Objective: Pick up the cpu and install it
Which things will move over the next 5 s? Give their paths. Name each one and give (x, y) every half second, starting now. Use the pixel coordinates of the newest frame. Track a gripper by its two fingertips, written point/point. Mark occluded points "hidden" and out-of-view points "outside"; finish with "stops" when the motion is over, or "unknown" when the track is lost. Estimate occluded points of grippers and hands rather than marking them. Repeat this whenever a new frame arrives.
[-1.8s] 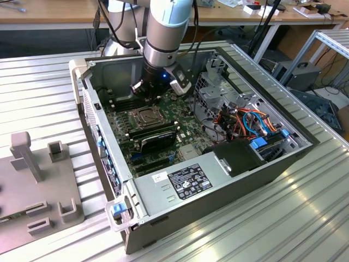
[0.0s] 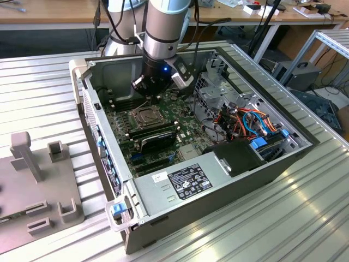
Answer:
gripper: (151, 101)/(151, 101) (151, 101)/(151, 102) (149, 102)/(149, 102) (143, 103)/(143, 103) (141, 103)/(141, 103) stops

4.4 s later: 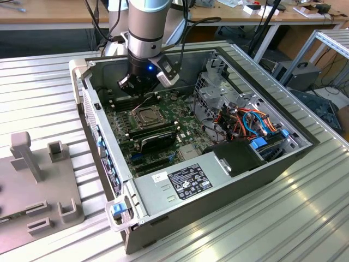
gripper: (140, 101)/(140, 101) (141, 101)/(141, 101) (142, 102)/(142, 102) (142, 104)/(142, 104) (143, 104)/(142, 104) (144, 104)/(144, 104) stops

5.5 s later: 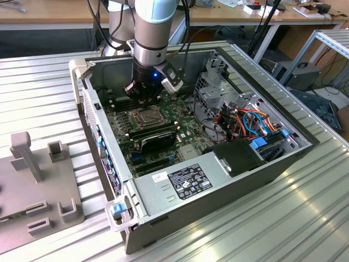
gripper: (145, 106)/(144, 106) (144, 106)/(144, 106) (144, 106)/(144, 106) (144, 106)/(144, 106) (144, 105)/(144, 105) (145, 103)/(145, 103) (145, 101)/(145, 101) (145, 97)/(145, 97) (146, 99)/(146, 99) (147, 101)/(146, 101) (148, 103)/(147, 103)

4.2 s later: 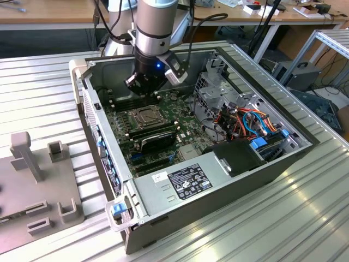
gripper: (146, 100)/(146, 100) (147, 102)/(147, 102) (149, 105)/(148, 105) stops

